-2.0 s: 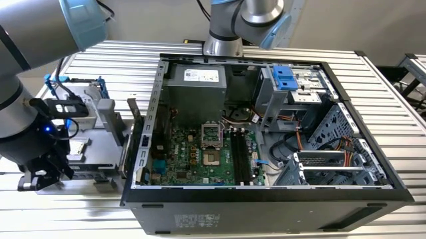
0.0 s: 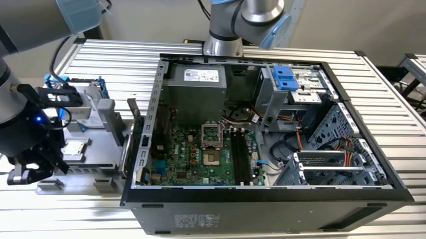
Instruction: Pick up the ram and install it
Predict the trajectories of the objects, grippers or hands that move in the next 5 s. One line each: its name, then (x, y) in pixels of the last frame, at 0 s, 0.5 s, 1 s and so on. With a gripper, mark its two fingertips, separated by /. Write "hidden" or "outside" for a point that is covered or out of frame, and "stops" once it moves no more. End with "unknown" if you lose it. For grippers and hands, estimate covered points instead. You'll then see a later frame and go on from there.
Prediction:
RAM stick: (63, 170) (62, 169) (60, 167) (58, 164) (56, 162) (54, 159) (52, 157) (50, 154) (47, 152) (45, 149) (43, 147)
gripper: (61, 170)/(61, 170) (59, 168)/(59, 168) (57, 166)/(57, 166) (55, 164)/(55, 164) (53, 161)/(53, 161) (50, 159)/(50, 159) (48, 156)/(48, 156) (45, 153)/(45, 153) (43, 151)/(43, 151) (40, 147)/(40, 147) (37, 144)/(37, 144)

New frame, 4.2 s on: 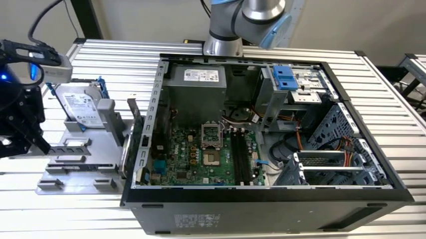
RAM stick: (47, 151) (44, 148) (42, 146) (40, 143) (38, 141) (36, 140) (36, 139) (35, 138) (34, 137) (32, 135) (29, 131)
gripper: (42, 149)/(42, 149) (39, 146)/(39, 146) (36, 143)/(36, 143) (34, 141)/(34, 141) (32, 139)/(32, 139) (31, 138)/(31, 138) (31, 137)/(31, 137) (30, 136)/(30, 136) (29, 135)/(29, 135) (28, 134)/(28, 134) (25, 131)/(25, 131)

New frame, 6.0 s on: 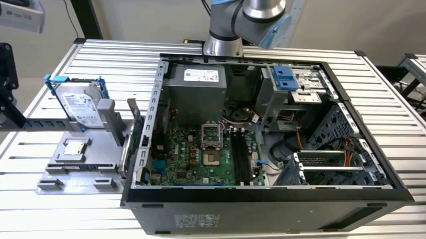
RAM stick: (23, 125) (20, 120) (18, 119) (18, 119) (30, 119) (41, 119) (53, 119) (65, 119) (77, 120) (87, 120) (97, 120)
gripper: (16, 122)/(16, 122) (12, 117)/(12, 117) (12, 117)/(12, 117) (15, 117)/(15, 117) (28, 117)/(28, 117) (41, 117)/(41, 117) (54, 117)/(54, 117) (66, 117)/(66, 117) (77, 117)/(77, 117) (86, 118)/(86, 118) (97, 118)/(97, 118)

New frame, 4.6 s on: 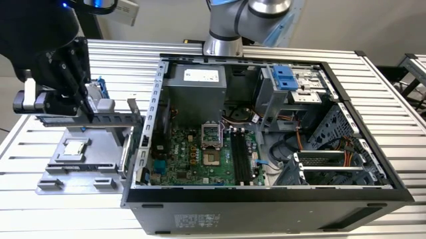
RAM stick: (89, 120) (99, 120) (110, 120) (122, 120) (134, 120) (146, 120) (158, 120) (169, 120) (181, 120) (193, 120) (205, 120)
gripper: (88, 118)/(88, 118) (99, 118)/(99, 118) (109, 118)/(109, 118) (121, 118)/(121, 118) (135, 118)/(135, 118) (147, 118)/(147, 118) (158, 118)/(158, 118) (168, 119)/(168, 119) (182, 119)/(182, 119) (194, 119)/(194, 119) (206, 119)/(206, 119)

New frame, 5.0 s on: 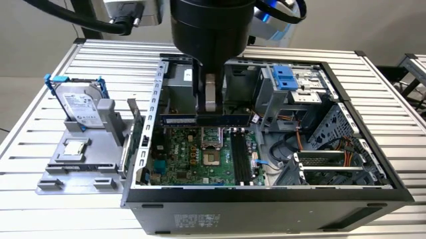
RAM stick: (205, 120) (215, 121) (224, 121) (234, 121) (242, 121) (250, 121) (258, 121) (266, 121) (271, 121) (275, 121) (275, 121)
gripper: (206, 119)/(206, 119) (215, 119)/(215, 119) (224, 119)/(224, 119) (233, 119)/(233, 119) (242, 120)/(242, 120) (250, 120)/(250, 120) (257, 120)/(257, 120) (264, 120)/(264, 120) (269, 120)/(269, 120) stops

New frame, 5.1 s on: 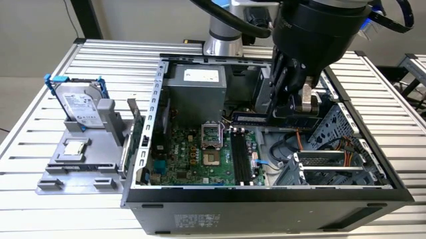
RAM stick: (276, 121) (275, 118) (274, 114) (272, 110) (271, 106) (270, 102) (269, 99) (268, 97) (267, 94) (266, 91) (266, 90)
gripper: (272, 119)/(272, 119) (272, 118)/(272, 118) (270, 113)/(270, 113) (268, 107)/(268, 107) (267, 104)/(267, 104) (266, 100)/(266, 100) (265, 97)/(265, 97) (264, 94)/(264, 94) (263, 90)/(263, 90) stops

